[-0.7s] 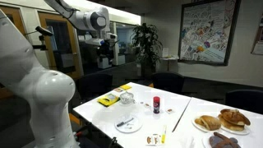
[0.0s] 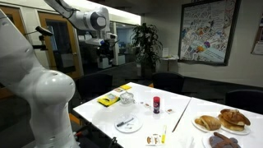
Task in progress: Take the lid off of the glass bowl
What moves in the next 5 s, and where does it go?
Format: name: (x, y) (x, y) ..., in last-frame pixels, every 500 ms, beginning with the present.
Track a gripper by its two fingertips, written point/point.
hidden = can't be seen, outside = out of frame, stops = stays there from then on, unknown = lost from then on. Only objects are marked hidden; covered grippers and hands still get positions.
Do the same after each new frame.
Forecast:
gripper: (111, 64)/(102, 62) (121, 67)/(112, 65) (132, 74)/(122, 73) (131, 77)/(121, 76) (131, 76)/(121, 75) (133, 79)/(124, 77) (132, 82)/(123, 80) (130, 85)/(122, 83) (130, 87)/(122, 85) (129, 89)/(121, 87) (129, 89)/(121, 87)

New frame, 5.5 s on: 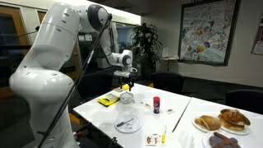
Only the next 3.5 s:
glass lid: (127, 95) (127, 95) (127, 95) (127, 95) (134, 93) (143, 97) (146, 103) (146, 105)
gripper: (130, 91)/(122, 89) (129, 92)/(124, 91) (128, 91)/(126, 91) (128, 91)/(126, 91) (134, 90)/(133, 89) (145, 93)/(143, 93) (148, 98)/(147, 97) (149, 99)/(145, 97)

